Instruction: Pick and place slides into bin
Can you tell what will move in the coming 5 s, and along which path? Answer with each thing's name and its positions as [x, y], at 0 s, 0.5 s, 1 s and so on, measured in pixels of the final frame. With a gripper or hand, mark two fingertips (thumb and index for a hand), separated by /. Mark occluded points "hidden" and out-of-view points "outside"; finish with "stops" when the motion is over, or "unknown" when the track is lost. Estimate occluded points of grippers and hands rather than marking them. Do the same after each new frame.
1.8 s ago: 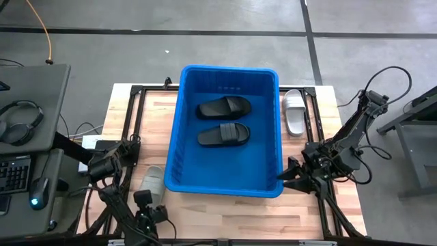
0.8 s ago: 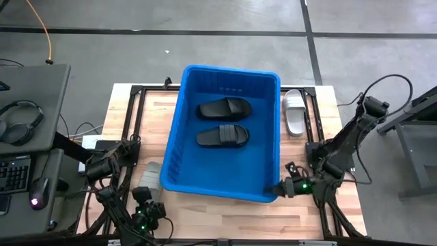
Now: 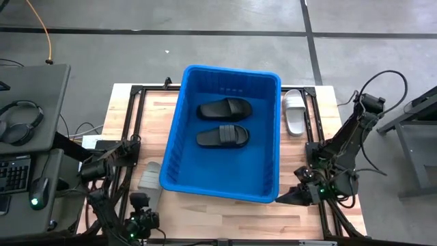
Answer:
robot's left gripper: [149, 198]/[150, 208] [151, 197]/[152, 206] [147, 188]/[149, 196] [148, 185]/[149, 193] [148, 187]/[149, 194] [142, 188]/[143, 195] [149, 188]/[149, 193] [153, 190]/[154, 197] [145, 184]/[147, 191] [146, 174]/[148, 180] [147, 173]/[147, 173]
robot's right gripper: [279, 201]/[276, 201] [278, 194]/[275, 197] [276, 189]/[274, 193] [275, 187]/[272, 190] [275, 191]/[273, 194] [274, 197]/[273, 198] [278, 209]/[276, 208] [279, 214]/[278, 211] [280, 215]/[279, 213] [279, 213]/[278, 212] [276, 206]/[275, 206]

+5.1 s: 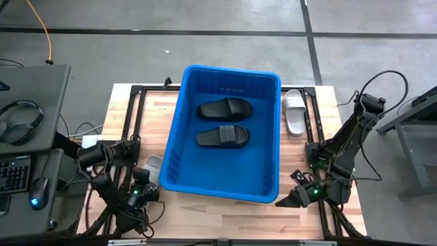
white slide sandal: [147, 179] [150, 216] [160, 238] [180, 229] [194, 218] [203, 218] [210, 219] [214, 216] [219, 213] [220, 205] [224, 199]
robot's left gripper: [147, 173]/[147, 174] [149, 197]/[149, 197] [151, 239]/[151, 239] [174, 212]/[174, 213] [198, 189]/[198, 189] [216, 196]/[216, 196] [219, 203]/[219, 203] [223, 196]/[223, 196] [230, 188]/[230, 188] [220, 175]/[219, 181] [205, 162]/[204, 174]
robot's right gripper: [276, 206]/[275, 206] [276, 206]/[275, 205] [275, 206]/[275, 204] [282, 200]/[278, 202] [288, 184]/[281, 186] [264, 193]/[261, 198] [252, 198]/[252, 205] [247, 194]/[247, 201] [249, 202]/[249, 203] [248, 197]/[248, 198] [252, 195]/[252, 195]

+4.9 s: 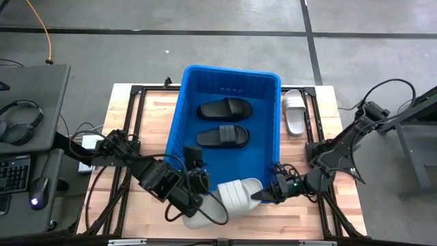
white slide sandal: [223, 203] [229, 184] [234, 179] [229, 152] [220, 152] [215, 157] [219, 160] [222, 162] [223, 162] [226, 164] [228, 165]
robot's left gripper: [206, 164]/[205, 175] [201, 156]/[204, 173] [208, 166]/[211, 183] [187, 152]/[189, 165] [164, 133]/[164, 144] [158, 129]/[157, 140] [158, 132]/[155, 143] stops
robot's right gripper: [251, 197]/[251, 198] [256, 184]/[256, 184] [261, 178]/[261, 178] [254, 156]/[254, 156] [238, 157]/[238, 157] [225, 158]/[225, 158] [229, 164]/[229, 164] [238, 163]/[239, 163] [238, 162]/[243, 162] [243, 165]/[253, 164] [224, 166]/[232, 164]

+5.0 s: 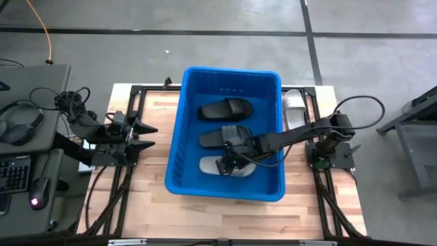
robot's right gripper: [224, 166]/[232, 164] [219, 177]/[224, 173] [252, 178]/[255, 173] [298, 173]/[301, 166] [302, 164]/[303, 153] [307, 163]/[309, 153] [298, 154]/[301, 144] [301, 150]/[302, 140] [300, 146]/[303, 137] [300, 140]/[306, 132] [302, 134]/[311, 130]

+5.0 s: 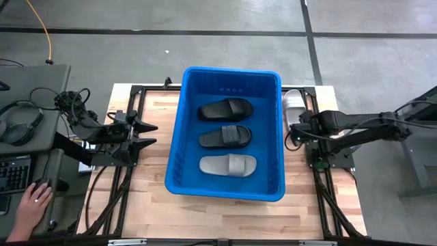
white slide sandal: [294, 112] [294, 112] [294, 112] [294, 112] [294, 112] [294, 112] [294, 112] [294, 112] [296, 111] [303, 101] [305, 81]
robot's right gripper: [302, 134]/[311, 130] [305, 116]/[314, 118] [296, 105]/[303, 109] [297, 103]/[297, 110] [298, 109]/[298, 116] [297, 107]/[297, 114] [300, 100]/[300, 108] [295, 101]/[296, 108] [293, 101]/[293, 101] [300, 91]/[300, 91] [305, 71]/[305, 71]

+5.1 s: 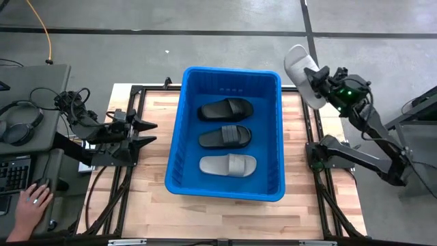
white slide sandal: [305, 77] [268, 76] [225, 88] [189, 95] [170, 100] [162, 99] [154, 100] [148, 104] [145, 109] [147, 114] [152, 130]
human hand: [21, 192]/[36, 184] [22, 192]/[36, 184] [2, 213]/[20, 193] outside outside outside outside outside outside outside outside
robot's left gripper: [158, 127]/[157, 139] [158, 119]/[160, 124] [163, 130]/[164, 134] [167, 134]/[170, 139] [167, 130]/[169, 134] [168, 125]/[171, 129] [166, 123]/[170, 127] [164, 123]/[164, 124] [152, 112]/[152, 112] [147, 124]/[147, 124] [142, 155]/[142, 155]
robot's right gripper: [304, 69]/[304, 69] [271, 70]/[271, 70] [230, 83]/[230, 83] [184, 90]/[184, 90] [170, 99]/[170, 99] [165, 95]/[165, 95] [160, 102]/[160, 102] [152, 114]/[152, 114] [147, 129]/[147, 127] [152, 140]/[153, 135] [177, 119]/[180, 112]

